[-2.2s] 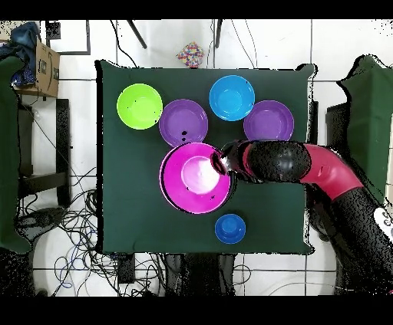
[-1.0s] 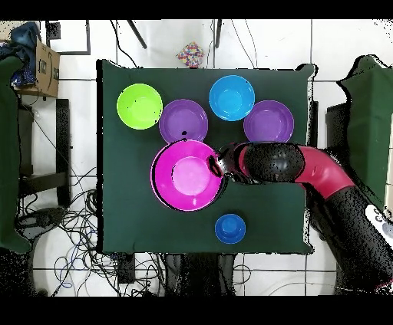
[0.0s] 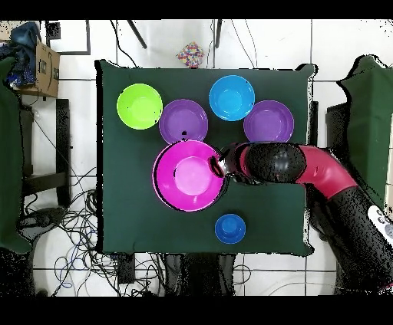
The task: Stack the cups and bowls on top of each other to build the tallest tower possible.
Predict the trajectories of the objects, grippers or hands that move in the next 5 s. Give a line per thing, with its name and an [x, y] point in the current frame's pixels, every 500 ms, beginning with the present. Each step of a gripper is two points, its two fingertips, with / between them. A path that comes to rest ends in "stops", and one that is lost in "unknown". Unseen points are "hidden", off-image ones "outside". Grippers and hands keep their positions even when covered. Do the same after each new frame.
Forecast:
large pink bowl: [189, 175] [189, 176] [185, 174] [184, 174] [185, 175] [190, 177] [191, 177] [200, 186] [200, 189] [199, 193] [196, 197]
gripper: [213, 158]/[213, 158] [213, 157]/[213, 157] [208, 162]/[218, 155] [208, 162]/[218, 155] [208, 162]/[218, 155] [214, 159]/[214, 159] [214, 158]/[214, 158] [219, 162]/[219, 162] [221, 164]/[221, 164] [217, 168]/[217, 168] [214, 173]/[214, 173]

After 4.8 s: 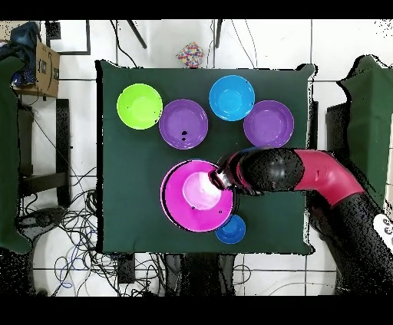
large pink bowl: [197, 196] [195, 197] [191, 195] [186, 193] [183, 193] [181, 187] [177, 179] [179, 183] [186, 189] [190, 188] [191, 187]
gripper: [216, 170]/[216, 170] [213, 173]/[213, 173] [208, 171]/[208, 171] [205, 169]/[205, 169] [202, 171]/[202, 171] [202, 167]/[202, 167] [202, 162]/[202, 162] [199, 162]/[199, 162] [202, 164]/[202, 164] [207, 163]/[207, 163] [209, 161]/[209, 161]

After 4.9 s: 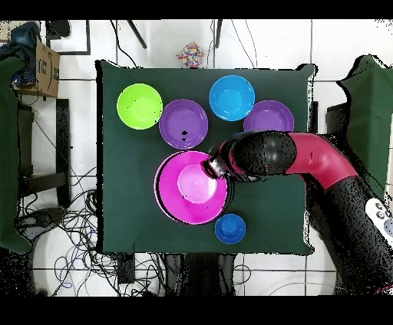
large pink bowl: [191, 187] [190, 186] [189, 186] [189, 187] [189, 186] [190, 184] [194, 180] [193, 178] [185, 179] [179, 178] [179, 177]
gripper: [209, 161]/[209, 161] [206, 160]/[206, 160] [204, 161]/[204, 161] [204, 162]/[204, 162] [205, 160]/[205, 160] [208, 159]/[208, 159] [213, 154]/[213, 154] [210, 152]/[210, 152] [200, 153]/[200, 153] [195, 151]/[195, 151] [194, 151]/[194, 151]

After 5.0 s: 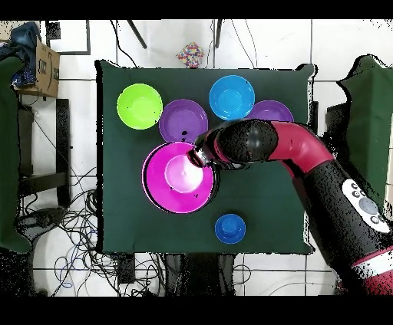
large pink bowl: [179, 177] [180, 174] [181, 168] [185, 166] [188, 166] [198, 170] [200, 181] [198, 186] [196, 190] [195, 190] [192, 190]
gripper: [194, 151]/[194, 151] [195, 149]/[195, 149] [198, 143]/[198, 143] [203, 142]/[203, 142] [207, 142]/[207, 142] [216, 146]/[216, 146] [217, 156]/[217, 156] [213, 163]/[213, 163] [212, 165]/[212, 165] [211, 165]/[211, 165] [207, 165]/[207, 165]

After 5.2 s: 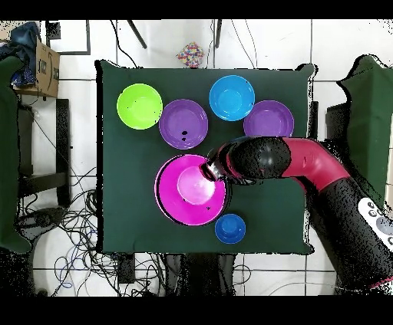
large pink bowl: [191, 189] [189, 188] [188, 186] [187, 184] [185, 180] [183, 177] [178, 164] [176, 157] [180, 147] [185, 127] [185, 123]
gripper: [207, 164]/[207, 164] [205, 162]/[205, 162] [204, 160]/[204, 160] [204, 159]/[204, 159] [203, 157]/[210, 151] [201, 154]/[211, 146] [202, 150]/[212, 142] [208, 147]/[209, 146] [208, 146]/[208, 146] [202, 152]/[202, 152] [197, 155]/[197, 155]

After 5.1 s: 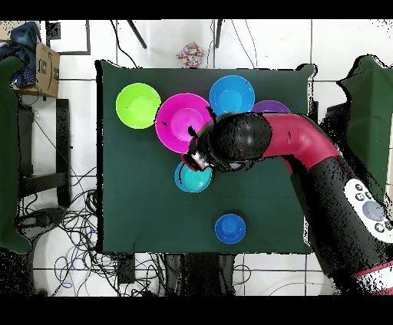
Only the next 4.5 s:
gripper: [196, 155]/[196, 155] [190, 154]/[190, 154] [190, 154]/[190, 154] [190, 154]/[190, 154] [191, 152]/[191, 152] [192, 151]/[192, 151] [193, 151]/[193, 151] [196, 152]/[196, 152] [202, 155]/[202, 155] [208, 160]/[208, 160]

